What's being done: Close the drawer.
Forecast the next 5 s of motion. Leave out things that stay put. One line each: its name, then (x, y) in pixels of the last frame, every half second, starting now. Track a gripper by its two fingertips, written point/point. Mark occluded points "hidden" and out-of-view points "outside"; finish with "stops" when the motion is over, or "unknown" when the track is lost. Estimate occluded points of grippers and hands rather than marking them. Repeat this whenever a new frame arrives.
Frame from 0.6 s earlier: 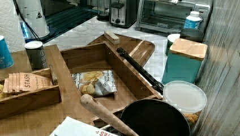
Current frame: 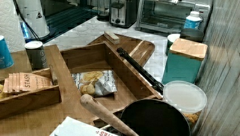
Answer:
wooden drawer with black handle: (104, 80) (104, 80) (104, 80) (104, 80) (104, 81) (103, 81) (98, 82) (85, 85) (70, 88) (54, 91) (53, 92)
bag of potato chips: (94, 83) (94, 83) (94, 83) (94, 83) (94, 84) (93, 84) (88, 85) (75, 87) (67, 89) hidden hidden
black robot gripper: outside outside (141, 46)/(143, 47) (141, 51)/(143, 52) (141, 59)/(143, 61) (142, 68)/(144, 69) (137, 74)/(139, 76) (126, 77)/(128, 79) (110, 81)/(113, 83) (93, 87)/(95, 88) (93, 87)/(95, 88)

